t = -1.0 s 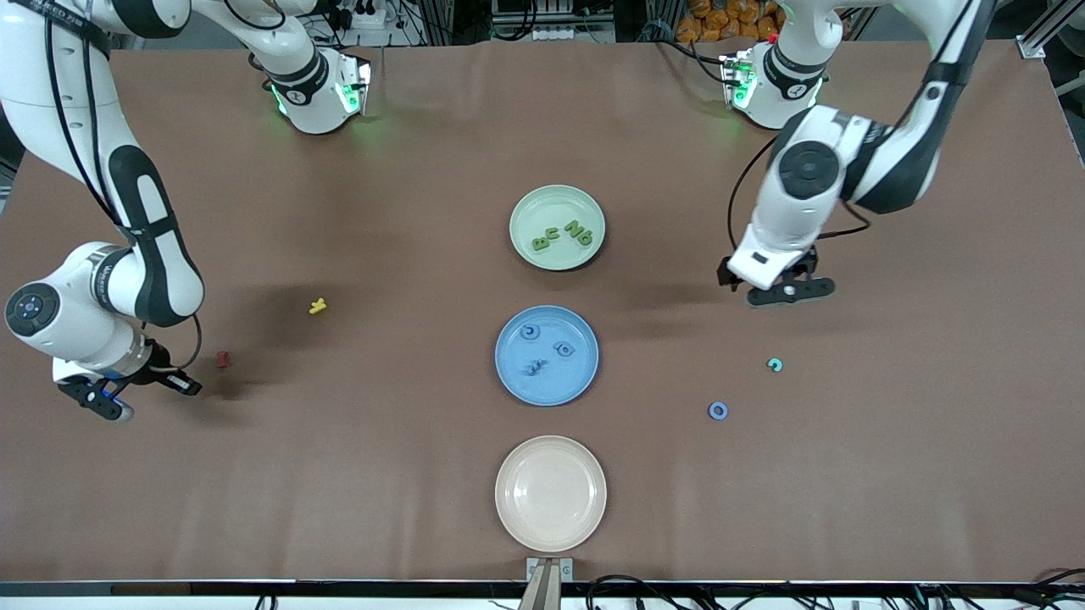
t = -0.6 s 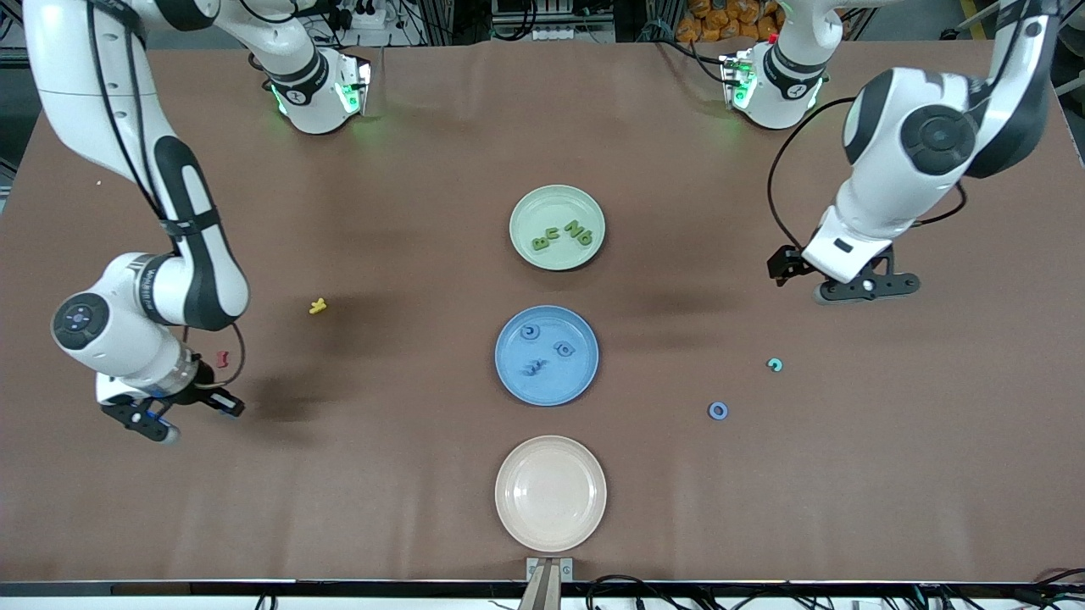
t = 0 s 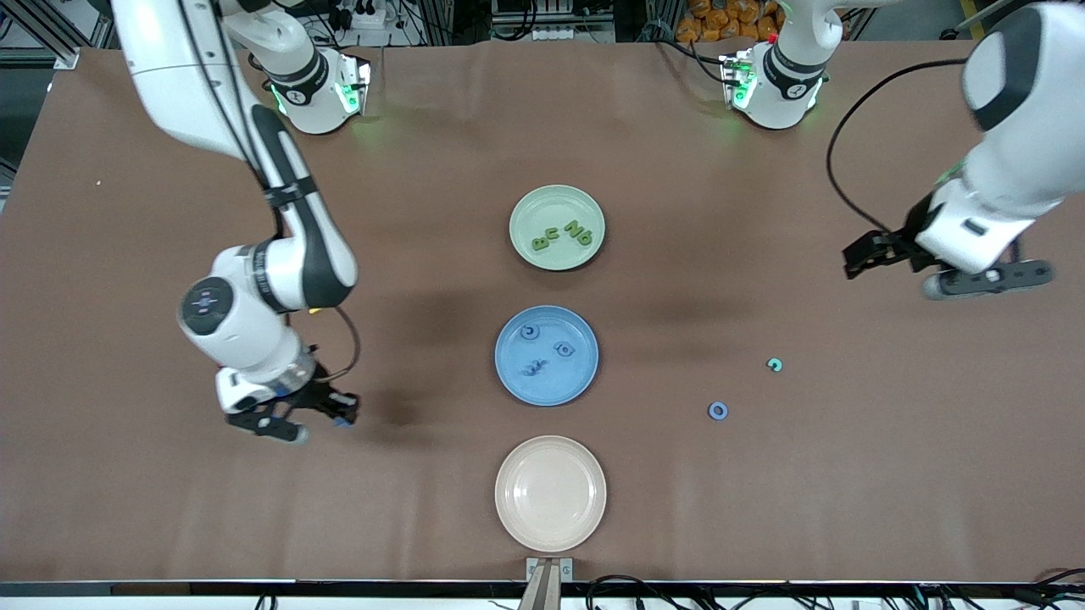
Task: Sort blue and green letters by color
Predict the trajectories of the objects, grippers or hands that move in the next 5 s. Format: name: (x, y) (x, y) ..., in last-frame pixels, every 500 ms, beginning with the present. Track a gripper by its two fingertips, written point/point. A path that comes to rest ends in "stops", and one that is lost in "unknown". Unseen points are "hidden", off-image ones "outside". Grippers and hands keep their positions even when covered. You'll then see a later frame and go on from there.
small blue letter: (341, 420) (450, 395) (534, 363) (547, 363) (561, 364) stops
robot's left gripper: (849, 276)/(909, 268) (900, 252)/(962, 244) (878, 244)/(946, 238) (856, 237)/(926, 235) (864, 235)/(935, 233) (878, 238)/(948, 234) (879, 234)/(952, 235) (885, 230)/(958, 232) stops
robot's right gripper: (334, 415)/(350, 420) (445, 389)/(462, 390) (516, 362)/(533, 361) (506, 362)/(549, 362) (412, 403)/(458, 404) (307, 418)/(355, 416) (229, 400)/(282, 399) (163, 371)/(223, 371) (70, 294)/(138, 298) (6, 230)/(77, 238) outside/(73, 229)

